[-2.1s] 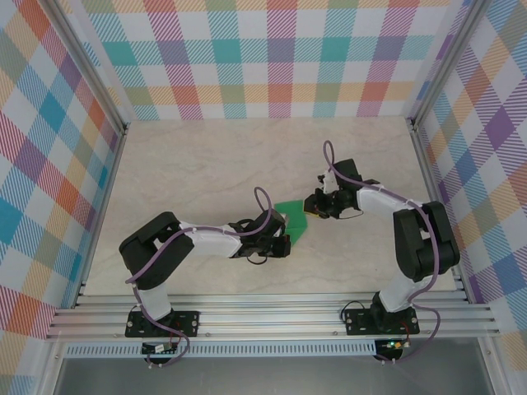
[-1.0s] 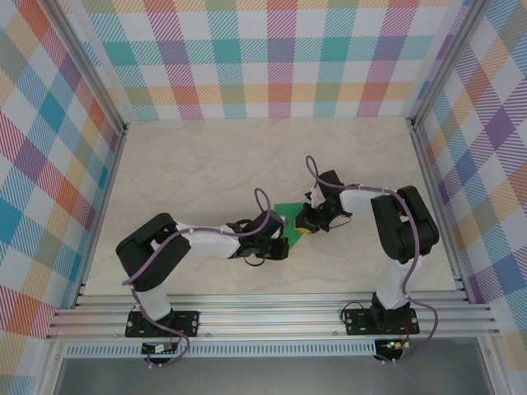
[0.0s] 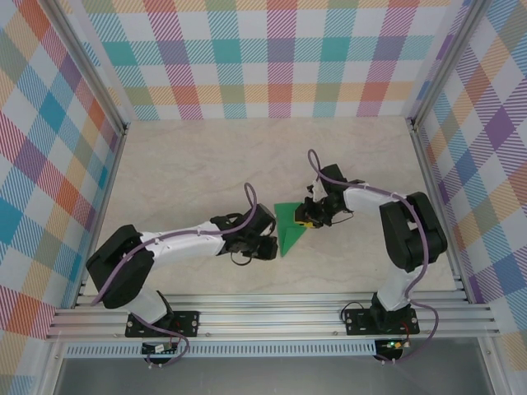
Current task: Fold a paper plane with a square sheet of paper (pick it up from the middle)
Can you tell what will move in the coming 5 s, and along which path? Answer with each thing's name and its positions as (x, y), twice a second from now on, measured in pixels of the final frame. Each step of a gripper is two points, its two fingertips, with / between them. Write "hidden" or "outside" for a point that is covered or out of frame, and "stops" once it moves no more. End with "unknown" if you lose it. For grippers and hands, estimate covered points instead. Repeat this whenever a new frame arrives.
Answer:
robot's left gripper: (272, 252)/(273, 253) (293, 235)/(294, 235) (285, 238)/(285, 238) (284, 239)/(284, 239) (283, 239)/(283, 239) (283, 240)/(283, 240) (283, 240)/(283, 240) (277, 240)/(284, 241) (281, 243)/(291, 246) (283, 242)/(294, 247) (280, 245)/(289, 249)
robot's right gripper: (295, 221)/(300, 223) (305, 220)/(313, 224) (300, 225)/(309, 230) (297, 226)/(306, 231) (298, 225)/(307, 230) (296, 224)/(303, 228) (294, 226)/(299, 228) stops

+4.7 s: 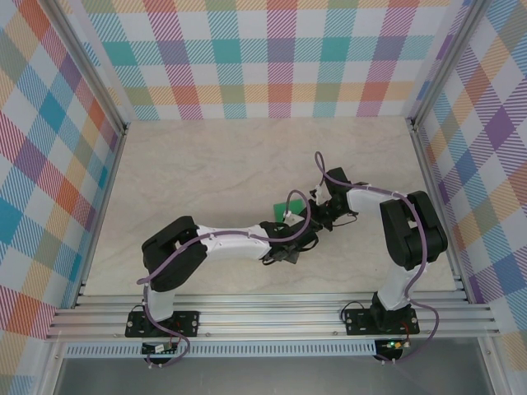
robot's left gripper: (281, 244)/(291, 248) (280, 244)/(289, 248) (283, 245)/(286, 247) (281, 248)/(281, 248) (274, 247)/(274, 247) stops
robot's right gripper: (296, 226)/(298, 227) (296, 226)/(298, 227) (296, 226)/(298, 227) (295, 226)/(299, 229) (294, 217)/(303, 221) (282, 228)/(285, 230) (277, 227)/(280, 228) stops

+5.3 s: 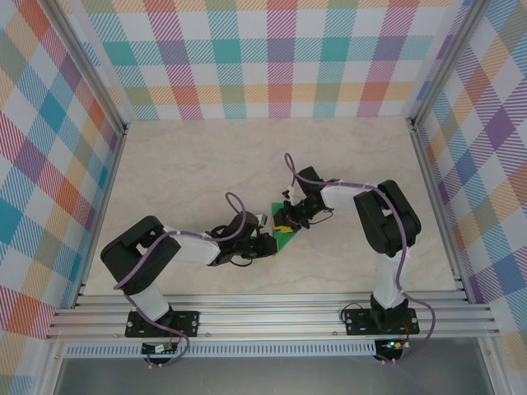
robot's left gripper: (274, 247)/(276, 247) (272, 248)/(273, 248) (274, 250)/(274, 250) (274, 250)/(274, 250) (274, 250)/(274, 250) (261, 239)/(268, 238) (271, 242)/(274, 241) (279, 245)/(282, 245) (280, 249)/(283, 248) (283, 256)/(285, 255) (263, 258)/(266, 257)

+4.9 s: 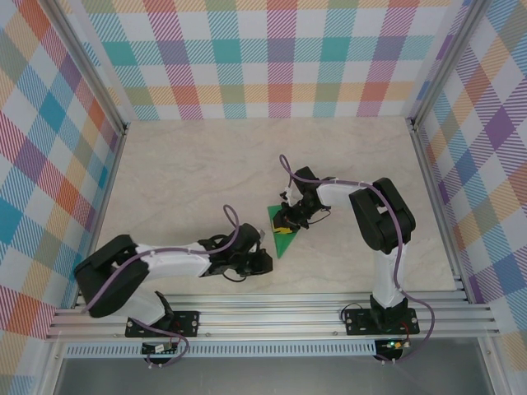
robot's left gripper: (269, 267)/(271, 266) (269, 244)/(273, 243) (285, 243)/(288, 242) (284, 247)/(284, 247) stops
robot's right gripper: (274, 230)/(277, 231) (274, 230)/(277, 231) (274, 230)/(277, 231) (274, 228)/(277, 230) (285, 219)/(288, 220) (279, 228)/(282, 230) (281, 218)/(283, 219) (287, 202)/(289, 204) (296, 193)/(300, 195) (301, 208)/(309, 212) (293, 217)/(302, 222)

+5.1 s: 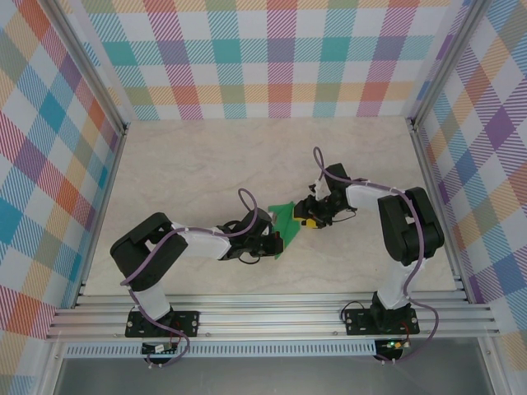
green folded paper: (283, 225) (283, 225) (282, 229) (282, 228) (282, 229) (280, 228) (292, 220) (303, 218) (289, 234) (274, 238) (271, 239)
robot's left gripper: (282, 248)/(282, 248) (282, 248)/(282, 248) (280, 251)/(282, 251) (273, 245)/(278, 244) (274, 248)/(275, 247) (274, 248)/(275, 247) (271, 241)/(276, 240) (241, 230)/(248, 229) (223, 232)/(232, 229) (224, 239)/(234, 235) (241, 242)/(251, 240)
robot's right gripper: (293, 218)/(302, 223) (288, 223)/(296, 228) (286, 224)/(294, 229) (286, 223)/(294, 228) (284, 223)/(293, 228) (278, 227)/(282, 230) (287, 224)/(287, 225) (323, 213)/(324, 213) (268, 243)/(279, 238) (265, 228)/(283, 225) (281, 244)/(299, 244)

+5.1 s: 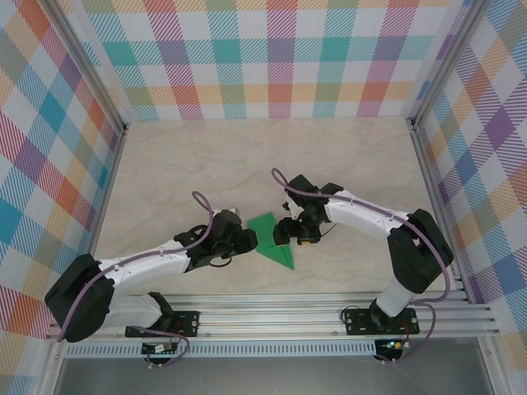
green folded paper: (271, 239) (271, 239) (269, 237) (276, 235) (278, 234) (281, 234) (282, 234) (281, 233) stops
robot's left gripper: (244, 242)/(254, 239) (247, 241)/(257, 239) (249, 241)/(259, 239) (267, 235)/(273, 234) (282, 235)/(286, 234) (287, 233)/(290, 233) (287, 235)/(289, 235) (285, 235)/(288, 235) (284, 234)/(287, 233) stops
robot's right gripper: (279, 244)/(298, 243) (278, 245)/(288, 245) (279, 243)/(280, 243) (285, 241)/(288, 243) (289, 241)/(294, 244) (293, 243)/(297, 245) (297, 242)/(299, 243) (290, 243)/(291, 244) (289, 243)/(290, 244) (288, 241)/(289, 242) (285, 240)/(287, 242)

